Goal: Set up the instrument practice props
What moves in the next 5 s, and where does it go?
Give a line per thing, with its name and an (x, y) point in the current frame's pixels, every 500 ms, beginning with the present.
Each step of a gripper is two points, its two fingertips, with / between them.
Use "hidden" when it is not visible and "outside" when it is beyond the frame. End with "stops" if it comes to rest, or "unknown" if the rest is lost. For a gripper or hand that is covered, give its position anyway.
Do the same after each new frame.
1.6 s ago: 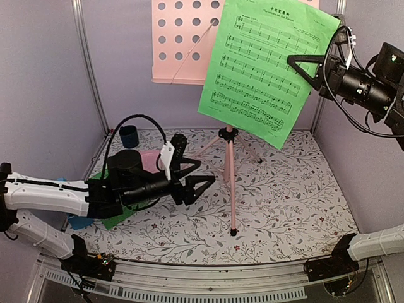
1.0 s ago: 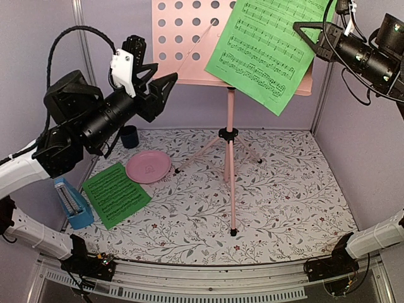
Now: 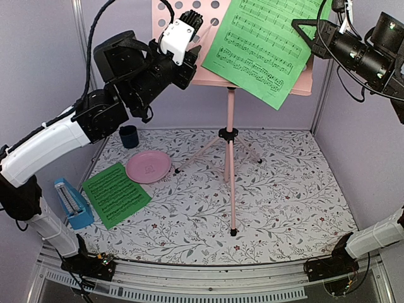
green sheet music with title: (266, 32) (266, 31) (266, 31) (263, 31) (254, 28) (234, 25) (209, 21) (196, 22) (187, 23) (183, 25) (182, 42)
pink music stand: (230, 98) (230, 98) (229, 98) (223, 99) stops
robot's left gripper: (188, 42)/(199, 49) (193, 43)/(198, 46) (194, 47)/(195, 48) (189, 48)/(190, 48) (191, 49)/(192, 50) (194, 50)/(195, 51) stops
robot's right gripper: (294, 22)/(294, 22) (294, 22)/(294, 22) (295, 22)/(295, 22) (292, 22)/(292, 22) (288, 19)/(288, 19) (255, 14)/(255, 14) (234, 8)/(234, 8) (218, 15)/(218, 15) (213, 10)/(213, 9) (210, 13)/(211, 11) (198, 24)/(207, 11)

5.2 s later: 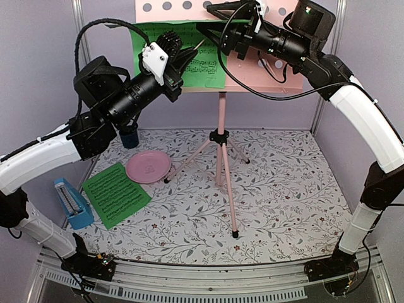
green sheet music with title: (181, 51) (178, 50) (176, 49) (177, 47) (175, 36) (173, 33) stops
robot's left gripper: (195, 51)/(196, 52) (193, 50)/(194, 51) (186, 43)/(203, 59) (172, 26)/(192, 41) outside outside outside outside (109, 70)/(133, 68) (118, 98)/(135, 98) (125, 170)/(141, 167)
robot's right gripper: (197, 26)/(208, 9) (197, 24)/(210, 5) (196, 22)/outside (202, 25)/(223, 1) (223, 32)/(245, 10) (235, 27)/(257, 6) (234, 32)/(256, 11) (235, 35)/(257, 14) (238, 66)/(256, 45) (230, 103)/(242, 81) (223, 132)/(233, 113)

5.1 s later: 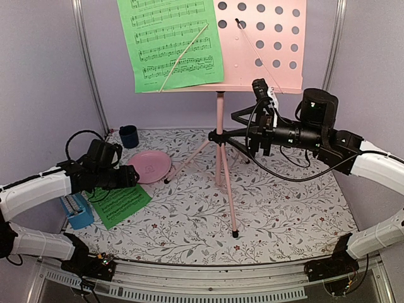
green sheet music with dense notes: (116, 194) (116, 194) (116, 194) (116, 194) (117, 194) (123, 194) (143, 191) (168, 187) (182, 185) (190, 180) (200, 172)
robot's left gripper: (122, 180)/(139, 177) (125, 203)/(140, 201) (145, 199)/(155, 200) (144, 201)/(151, 202) (147, 200)/(147, 200) (147, 185)/(147, 185) (157, 159)/(157, 159) (178, 151)/(178, 151) (191, 151)/(191, 151) (193, 146)/(193, 146) (182, 152)/(197, 146)
robot's right gripper: (222, 136)/(232, 117) (214, 154)/(223, 138) (213, 153)/(221, 138) (213, 154)/(221, 138) (213, 155)/(222, 140) (213, 155)/(222, 139) (213, 156)/(222, 142) (207, 162)/(217, 151) (192, 169)/(204, 162) (201, 170)/(206, 168) (210, 165)/(210, 164)

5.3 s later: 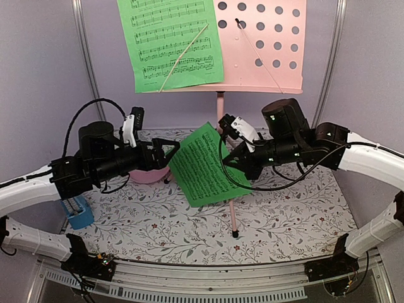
green sheet music with dense notes: (208, 167) (227, 188) (230, 185) (230, 181) (229, 169) (229, 156) (212, 147) (207, 164) (206, 176) (204, 183) (212, 189)
robot's left gripper: (159, 146)/(179, 145) (171, 158)/(188, 170) (178, 166)/(194, 179) (183, 169)/(197, 184) (160, 177)/(173, 192) (166, 159)/(172, 174) (169, 156)/(169, 156) (177, 154)/(177, 154) (187, 161)/(187, 161) (189, 179)/(189, 179) (193, 188)/(193, 188)
robot's right gripper: (224, 162)/(224, 162) (248, 167)/(248, 166) (253, 157)/(253, 157) (251, 154)/(251, 154) (267, 136)/(267, 136) (272, 134)/(272, 134) (261, 155)/(266, 140) (242, 138)/(258, 112) (210, 168)/(224, 135) (211, 174)/(220, 141) (211, 179)/(214, 157)

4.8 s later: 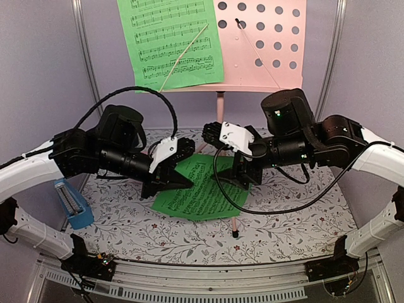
green sheet music with dense notes: (203, 187) (219, 180) (225, 141) (231, 122) (235, 115) (234, 94) (195, 49) (181, 39) (186, 40) stops
robot's left gripper: (192, 185)/(192, 185) (192, 180)/(192, 181) (161, 149)/(171, 175) (186, 137)/(191, 161) (204, 114)/(206, 123) (209, 87)/(209, 87) (169, 30)/(169, 30) (160, 16)/(160, 16) (164, 17)/(164, 17) stops
robot's right gripper: (211, 178)/(217, 148) (213, 173)/(213, 171) (247, 123)/(247, 123) (262, 105)/(262, 105) (276, 88)/(276, 88) (276, 82)/(280, 72) (266, 34)/(279, 32) (248, 42)/(262, 39) (236, 41)/(256, 33) (237, 47)/(249, 42) (249, 43)/(250, 43)

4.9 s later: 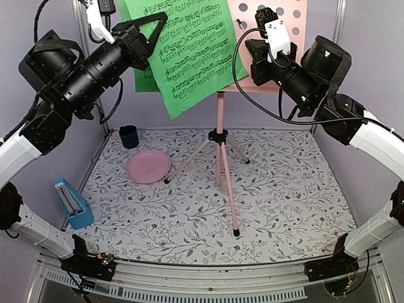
green sheet music with title: (172, 33) (173, 33) (173, 33) (174, 33) (174, 33) (174, 33) (175, 33) (177, 33) (179, 32) (180, 32) (184, 32)
green sheet music with dense notes: (187, 39) (205, 37) (227, 37) (247, 37) (247, 37) (248, 37) (254, 37) (260, 38) (266, 38) (271, 35) (271, 35)
pink music stand: (220, 100) (221, 101) (221, 101) (222, 101) (222, 101) (222, 101) (223, 101) (224, 101) (225, 101) (226, 101) (229, 101)
robot's left gripper: (165, 16)/(165, 16) (183, 8)/(183, 8) outside (231, 10)/(232, 11) (217, 11)/(228, 15) (215, 7)/(218, 8) (221, 9)/(221, 9) (225, 6)/(225, 6) (232, 8)/(232, 8) (234, 5)/(234, 5) (233, 5)/(233, 5)
robot's right gripper: (248, 43)/(249, 43) (249, 43)/(250, 43) (246, 43)/(247, 43) (245, 44)/(248, 42) (245, 44)/(251, 42) (245, 49)/(251, 46) (250, 47)/(250, 46) (256, 47)/(256, 46) (257, 47)/(258, 47) (259, 47)/(260, 46) (271, 42)/(272, 42)

